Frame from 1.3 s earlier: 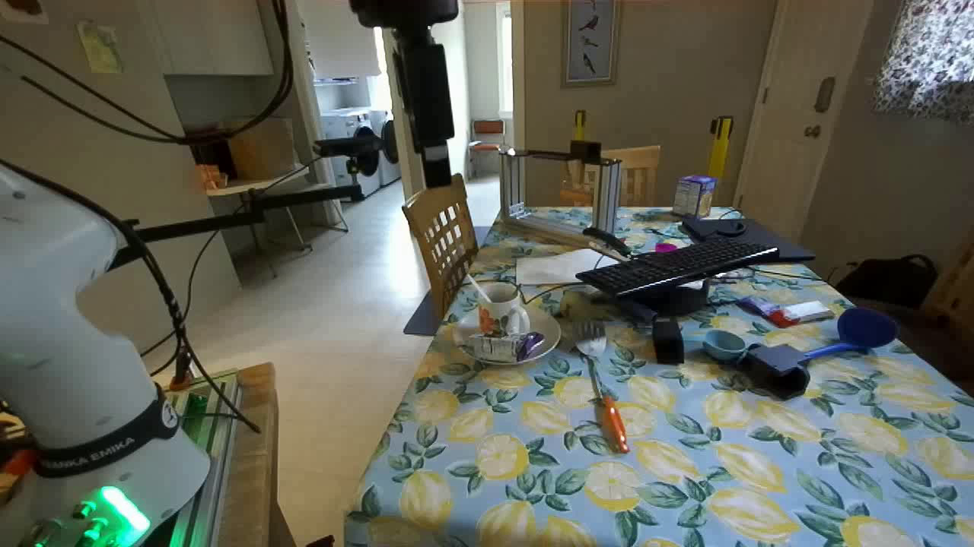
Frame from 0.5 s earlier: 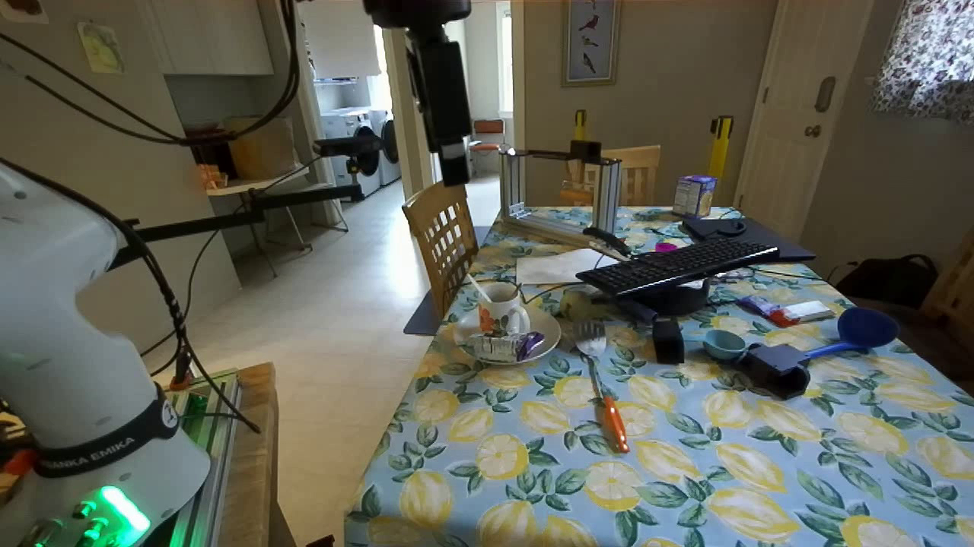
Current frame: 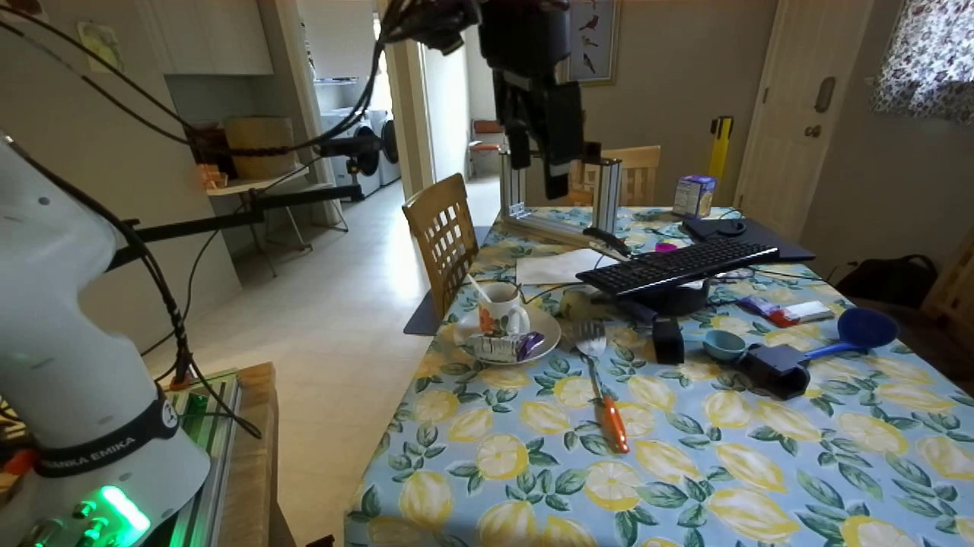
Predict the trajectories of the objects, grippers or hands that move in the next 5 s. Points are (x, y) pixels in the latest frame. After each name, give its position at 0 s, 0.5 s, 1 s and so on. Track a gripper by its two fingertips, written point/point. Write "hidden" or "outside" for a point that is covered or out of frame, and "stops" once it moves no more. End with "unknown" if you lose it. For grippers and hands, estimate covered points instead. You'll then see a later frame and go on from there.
gripper: (556, 196)/(524, 170) (566, 198)/(533, 172) (559, 200)/(515, 179) (540, 211)/(500, 195) (538, 219)/(499, 201) (547, 288)/(519, 266) (576, 302)/(556, 284) (575, 301)/(555, 284) (577, 303)/(556, 287) (583, 304)/(559, 289) (587, 304)/(560, 292)

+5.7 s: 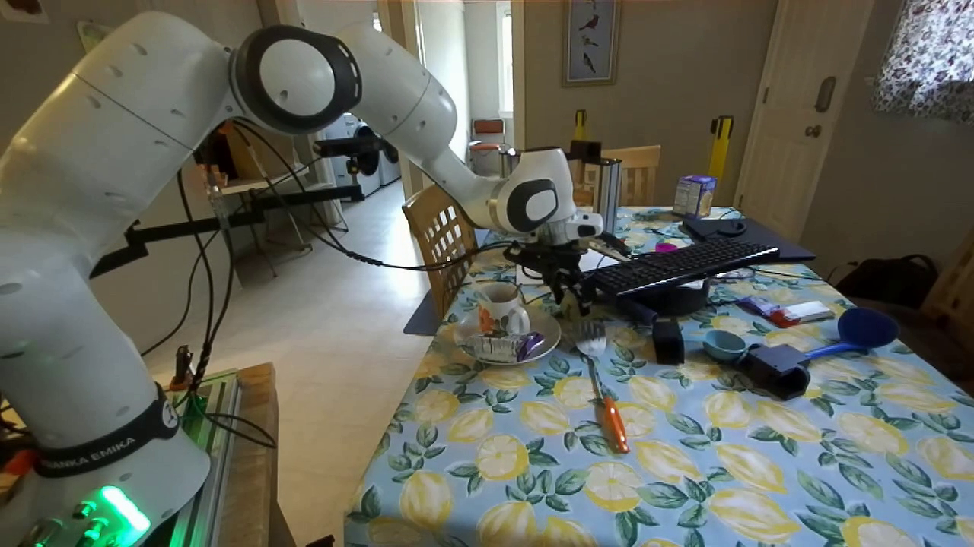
pale green round fruit: (568, 302) (568, 302) (569, 304) (570, 307) (573, 315) (584, 323) (625, 348) (643, 366) stops
gripper: (586, 314)/(562, 304) (584, 312)/(566, 305) (571, 305)/(551, 297) (566, 314)/(553, 305) (568, 323)/(565, 312) (572, 328)/(568, 317) (634, 362)/(618, 345) (651, 386)/(628, 366) (662, 385)/(631, 359) (704, 356)/(671, 330) (706, 356)/(677, 329)

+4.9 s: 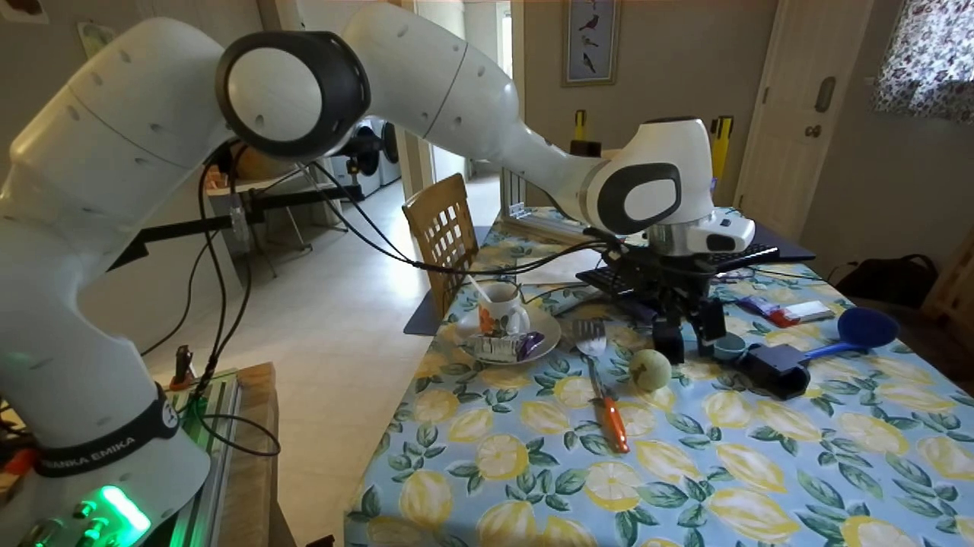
gripper: (706, 355)/(677, 329) (701, 343)/(673, 316) (680, 332)/(663, 302) (670, 339)/(657, 310) (671, 339)/(660, 311) (676, 341)/(664, 313) (690, 343)/(673, 311) (692, 344)/(674, 310) (687, 347)/(672, 312) (684, 346)/(668, 311) (674, 355)/(659, 321)

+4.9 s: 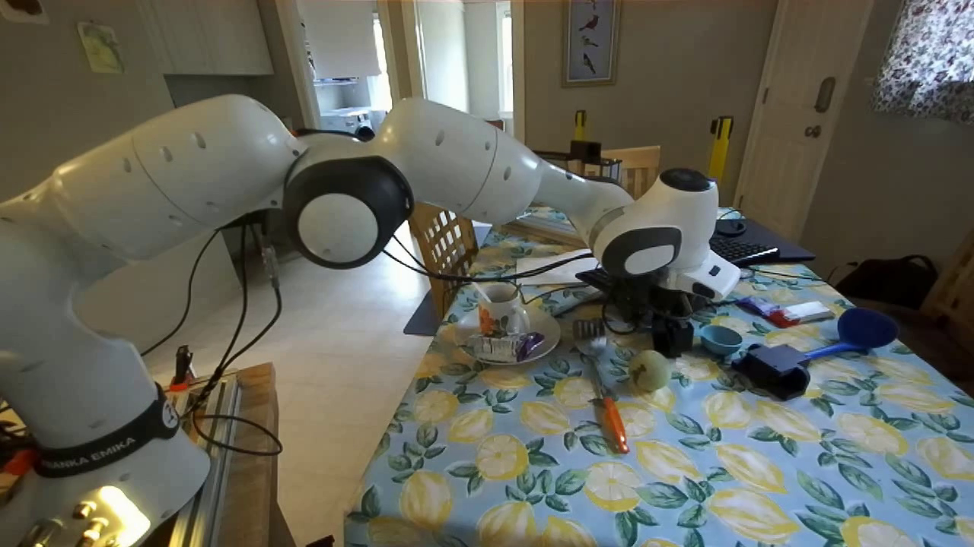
gripper: (674, 355)/(660, 320) (674, 352)/(660, 320) (672, 340)/(665, 325) (678, 340)/(677, 339) (683, 347)/(675, 334) (691, 340)/(665, 311) (689, 337)/(658, 305) (684, 338)/(655, 306) (681, 352)/(653, 319) stops

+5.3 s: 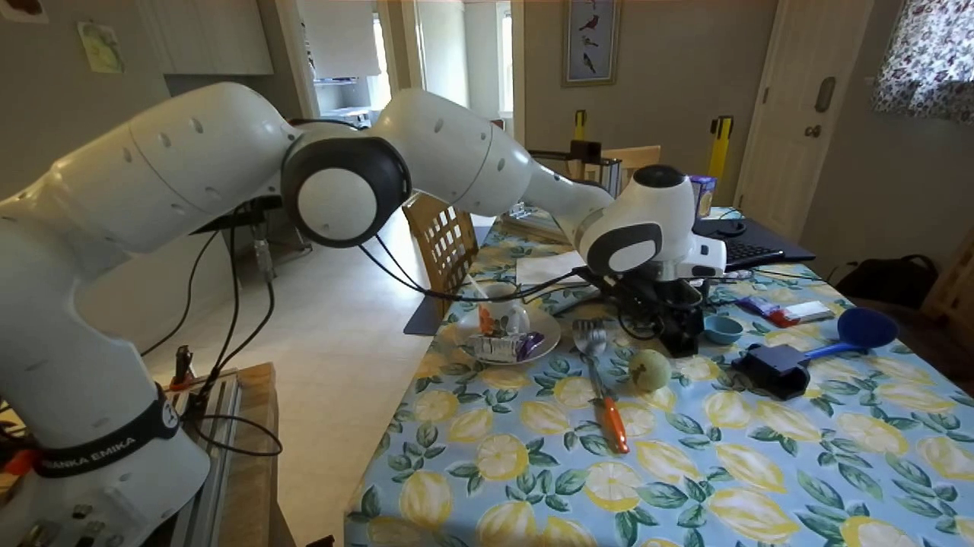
black plastic bracket: (677, 334) (679, 334) (680, 336) (680, 337) (680, 337) (680, 337) (680, 337) (682, 337) (686, 337) (688, 331) (701, 306)
teal measuring cup: (720, 330) (720, 330) (723, 331) (726, 333) (726, 333) (726, 333) (726, 333) (727, 332) (729, 330) (730, 323) (739, 297)
gripper: (685, 341)/(654, 313) (685, 344)/(656, 319) (682, 348)/(659, 322) (690, 352)/(673, 325) (675, 351)/(655, 325) (681, 349)/(659, 325) (689, 355)/(666, 330) (692, 353)/(671, 329) (691, 348)/(677, 332) (690, 345)/(675, 329) (708, 315)/(687, 299)

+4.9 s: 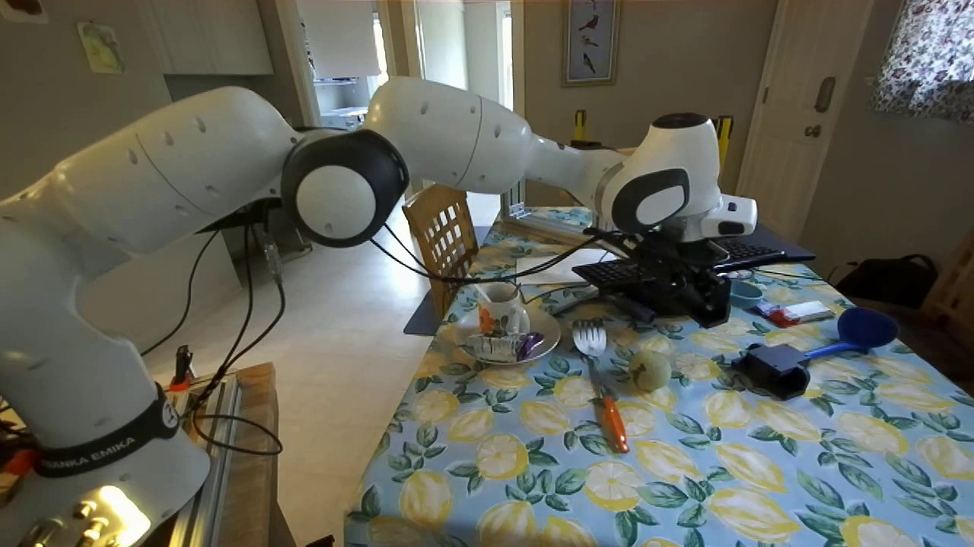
black plastic bracket: (703, 304) (687, 319) (670, 334) (654, 348) (645, 357) (639, 367) (682, 395) (675, 392) (667, 387) (660, 382) (667, 366)
teal measuring cup: (741, 295) (727, 314) (713, 334) (700, 353) (694, 369) (688, 383) hidden hidden hidden hidden hidden
gripper: (708, 316)/(688, 300) (707, 325)/(681, 311) (705, 337)/(673, 326) (667, 359)/(635, 347) (646, 363)/(620, 356) (652, 376)/(618, 368) (713, 409)/(659, 398) (700, 404)/(649, 395) (686, 398)/(637, 395) (687, 394)/(637, 392) (695, 372)/(646, 374)

